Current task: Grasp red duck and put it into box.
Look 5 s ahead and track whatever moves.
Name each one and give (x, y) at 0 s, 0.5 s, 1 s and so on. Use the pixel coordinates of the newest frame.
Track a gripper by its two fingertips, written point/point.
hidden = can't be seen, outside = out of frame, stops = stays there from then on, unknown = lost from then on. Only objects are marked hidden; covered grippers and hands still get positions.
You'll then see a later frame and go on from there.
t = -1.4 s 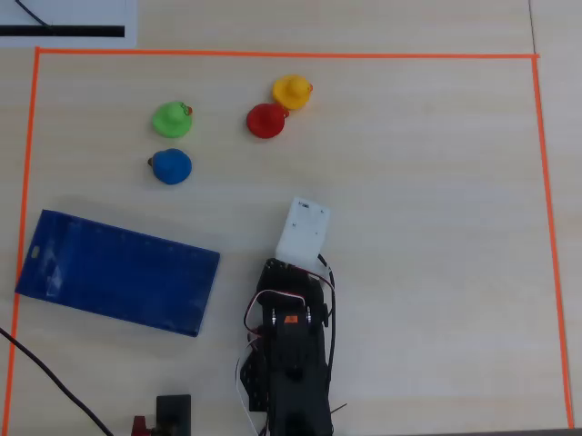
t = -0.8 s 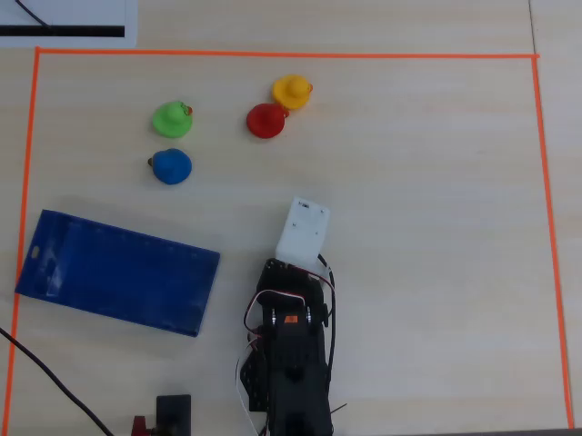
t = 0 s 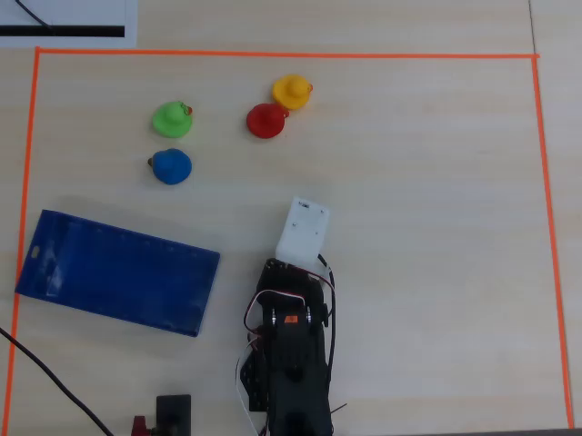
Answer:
red rubber duck: (266, 121) (266, 121) (266, 121) (266, 121) (266, 121) (266, 121) (266, 121) hidden hidden (140, 274) (143, 272)
gripper: (285, 271)/(281, 269) (285, 271)/(279, 269) (283, 271)/(277, 269) (309, 197)/(280, 182) (293, 144)/(258, 123) (288, 127)/(254, 106) (287, 123)/(257, 105) (292, 129)/(287, 124) (149, 219)/(141, 217) (141, 262)/(128, 261) (208, 164)/(206, 163)

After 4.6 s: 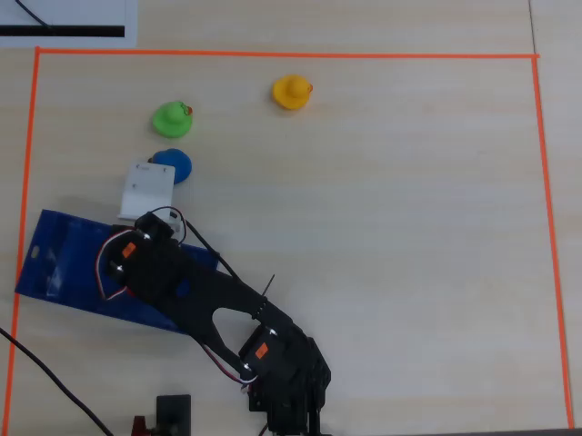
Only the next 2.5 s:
gripper: (149, 256)/(123, 253) (239, 143)/(239, 143) (289, 202)/(289, 202) (284, 233)/(284, 233) (286, 251)/(286, 251) (286, 271)/(281, 269)

